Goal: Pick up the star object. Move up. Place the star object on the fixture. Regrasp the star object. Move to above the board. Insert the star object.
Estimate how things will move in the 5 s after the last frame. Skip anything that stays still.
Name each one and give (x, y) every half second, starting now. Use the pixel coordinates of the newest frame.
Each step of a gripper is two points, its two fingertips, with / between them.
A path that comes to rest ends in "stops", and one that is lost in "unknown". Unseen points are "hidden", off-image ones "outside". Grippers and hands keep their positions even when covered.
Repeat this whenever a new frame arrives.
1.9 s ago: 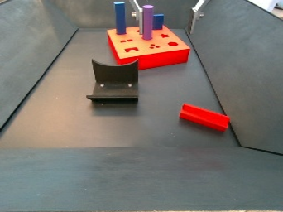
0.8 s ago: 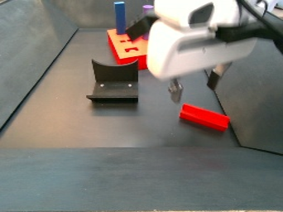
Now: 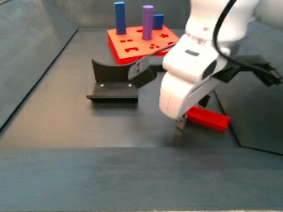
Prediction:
red star-shaped peg: (204, 117) (205, 119) (206, 117) (210, 106) (213, 96) (221, 80) (226, 57) (199, 47) (173, 38) (149, 32) (129, 27)
gripper: (182, 125)/(201, 107) (186, 120)/(194, 112) (186, 118)/(194, 110) (187, 113)/(195, 105) (192, 100)/(200, 92) (196, 83)/(205, 75) (205, 56)/(214, 49) (181, 40)/(195, 36) (155, 34)/(172, 33) (137, 31)/(155, 32) (120, 23)/(137, 25)

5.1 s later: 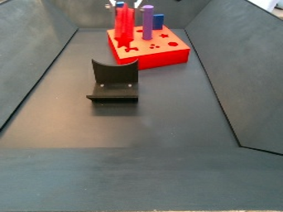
red star-shaped peg: (124, 26) (111, 27) (112, 44) (113, 62) (114, 76) stops
gripper: (116, 22)/(133, 24) (103, 20)/(120, 21) (105, 19)/(122, 20) (107, 46)/(122, 45) (107, 66)/(121, 66) (101, 67)/(127, 67) (94, 52)/(127, 52) (90, 27)/(127, 28) (93, 5)/(129, 4) (93, 7)/(129, 5) (92, 9)/(130, 6)

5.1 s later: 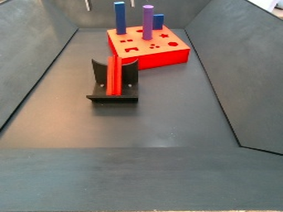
red star-shaped peg: (114, 76) (114, 76) (114, 76) (114, 76) (114, 76) (114, 76) (114, 76) (114, 76) (115, 67) (115, 48) (112, 23)
gripper: (92, 9)/(130, 6) (93, 8)/(132, 6) (93, 7)/(132, 5) (93, 6)/(133, 3) (95, 17)/(134, 13) (99, 43)/(135, 41) (100, 62)/(134, 60) (100, 73)/(132, 70) (110, 68)/(124, 67) (108, 46)/(124, 44) (104, 18)/(121, 17)

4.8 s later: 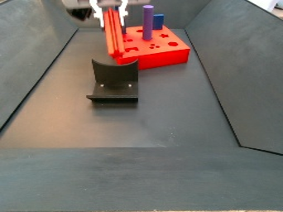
red star-shaped peg: (114, 34) (110, 7) hidden hidden hidden hidden hidden hidden (160, 1) (162, 3) (163, 11)
gripper: (106, 29)/(122, 28) outside outside outside outside outside outside outside outside outside (157, 9)/(167, 10)

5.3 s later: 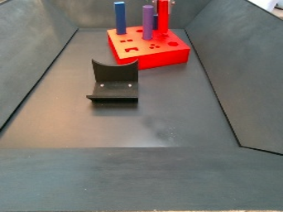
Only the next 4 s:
red star-shaped peg: (163, 16) (163, 20) (162, 22) (161, 22) (163, 20) (163, 21) (163, 22) (165, 22) (164, 26)
gripper: (158, 12)/(168, 13) (158, 16)/(168, 17) (156, 17)/(167, 17) (156, 16)/(167, 17) (157, 15)/(168, 16) (157, 16)/(168, 17) (160, 17)/(170, 18) (160, 16)/(170, 17) (160, 22)/(171, 23)

